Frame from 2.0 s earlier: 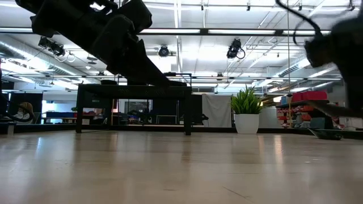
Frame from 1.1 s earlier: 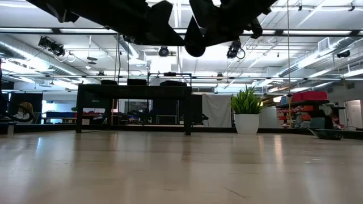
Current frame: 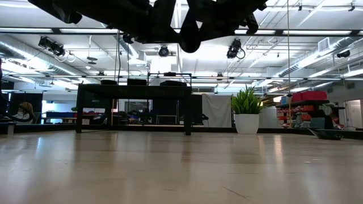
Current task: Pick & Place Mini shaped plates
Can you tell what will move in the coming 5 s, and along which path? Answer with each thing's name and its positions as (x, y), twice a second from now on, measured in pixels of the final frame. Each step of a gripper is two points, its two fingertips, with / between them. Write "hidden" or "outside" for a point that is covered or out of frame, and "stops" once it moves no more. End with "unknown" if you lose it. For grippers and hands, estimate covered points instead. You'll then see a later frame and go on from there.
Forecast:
black teardrop mini plate: (189, 34) (178, 24) (166, 15) (153, 18) (139, 30) (125, 41) (111, 71) (109, 72) (108, 74) (109, 77) (109, 80)
robot's left gripper: (180, 39)/(182, 39) (181, 37)/(181, 37) (171, 33)/(171, 33) outside (120, 1)/(120, 1) (120, 46)/(120, 46) (102, 74)/(103, 74) (99, 75)/(100, 75) (99, 75)/(100, 75) (101, 79)/(102, 79) (100, 79)/(106, 77)
robot's right gripper: (197, 38)/(197, 38) (193, 34)/(200, 36) (204, 26)/(210, 26) (224, 45)/(229, 44) (223, 52)/(228, 52) (221, 51)/(226, 50) (219, 50)/(225, 50) (218, 49)/(224, 49) (216, 47)/(222, 47) stops

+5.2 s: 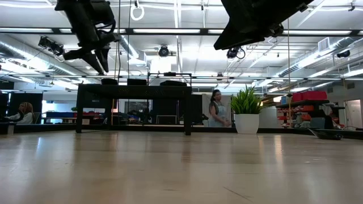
robot's left gripper: (102, 74)/(107, 72) (117, 74)/(117, 74) (117, 80)/(117, 80) (119, 65)/(120, 65) (125, 42)/(125, 42) (148, 59)/(148, 59) (197, 83)/(198, 83) (198, 89)/(198, 89) stops
robot's right gripper: (216, 47)/(221, 47) (215, 46)/(221, 46) (214, 45)/(220, 45) (215, 48)/(220, 48) (264, 71)/(267, 70) (347, 109)/(341, 106) outside outside outside outside outside

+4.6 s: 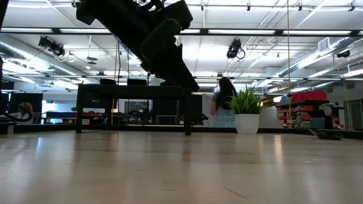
black oval mini plate: hidden hidden (360, 127) (350, 140) (348, 143) (327, 134) (290, 118) (253, 98) (219, 68) (216, 64) (213, 58)
robot's left gripper: (198, 89)/(198, 89) (198, 89)/(198, 89) (198, 89)/(198, 89) (198, 89)/(198, 89) (198, 89)/(198, 89) (198, 89)/(198, 89) (202, 86)/(202, 86) (232, 30)/(227, 28) (218, 64)/(212, 69) (216, 64)/(214, 66) (216, 63)/(216, 64)
robot's right gripper: outside outside outside outside outside outside outside (266, 101)/(266, 100) (232, 62)/(232, 62) (231, 63)/(231, 63) (243, 37)/(234, 30)

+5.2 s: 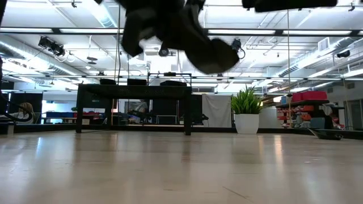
black oval mini plate: (212, 56) (186, 51) (176, 63) (174, 77) (173, 81) stops
black teardrop mini plate: (327, 134) (327, 134) (327, 134) (327, 134) (327, 134) (327, 134) (327, 134) (326, 134) (325, 135) (320, 135) (299, 135)
robot's left gripper: (218, 54)/(217, 54) (190, 46)/(190, 47) (179, 61)/(178, 61) (177, 71)/(176, 72) (175, 65)/(172, 69) (167, 58)/(166, 57) (183, 42)/(181, 39) (172, 53)/(171, 51) stops
robot's right gripper: (254, 12)/(243, 8) (260, 21)/(252, 20) (251, 22)/(247, 22) (250, 20)/(246, 20) (250, 20)/(246, 20) (249, 19)/(246, 20) (271, 47)/(271, 48) (310, 94)/(316, 91) (317, 129)/(325, 126) (307, 139)/(314, 138) (257, 120)/(261, 123)

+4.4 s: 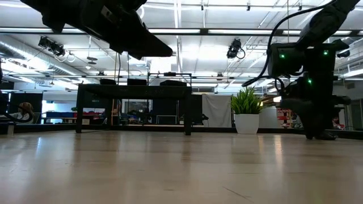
black teardrop mini plate: (323, 135) (302, 135) (281, 135) (273, 135) (277, 135) (260, 117) (230, 87) (199, 57) stops
robot's left gripper: (172, 53)/(171, 51) (172, 53)/(171, 51) (172, 53)/(172, 52) (172, 53)/(172, 52) (172, 53)/(172, 52) (176, 46)/(175, 44) (182, 45)/(185, 43) (185, 51)/(192, 52) (189, 51)/(192, 51) (189, 55)/(197, 53) (191, 56)/(194, 55)
robot's right gripper: (309, 139)/(317, 137) (259, 122)/(263, 125) (257, 108)/(261, 113) (280, 119)/(289, 123) (281, 135)/(286, 136) (251, 113)/(251, 113) (227, 61)/(227, 61) (205, 51)/(205, 51) (207, 50)/(207, 50) (210, 51)/(210, 51) (206, 52)/(206, 52)

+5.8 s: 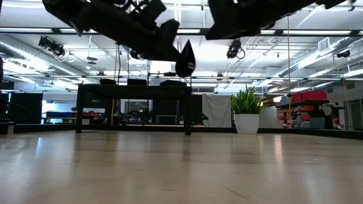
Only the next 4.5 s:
black teardrop mini plate: (185, 61) (140, 65) (112, 71) (109, 80) (107, 81) stops
robot's left gripper: (184, 59)/(185, 59) (134, 61)/(134, 61) (107, 71)/(107, 70) (107, 81)/(107, 81) (105, 82)/(109, 81) (104, 73)/(108, 72) (110, 79)/(111, 79) (112, 78)/(112, 78) (112, 81)/(112, 81) (110, 67)/(110, 67)
robot's right gripper: (205, 37)/(210, 37) (210, 41)/(216, 41) (204, 46)/(209, 46) stops

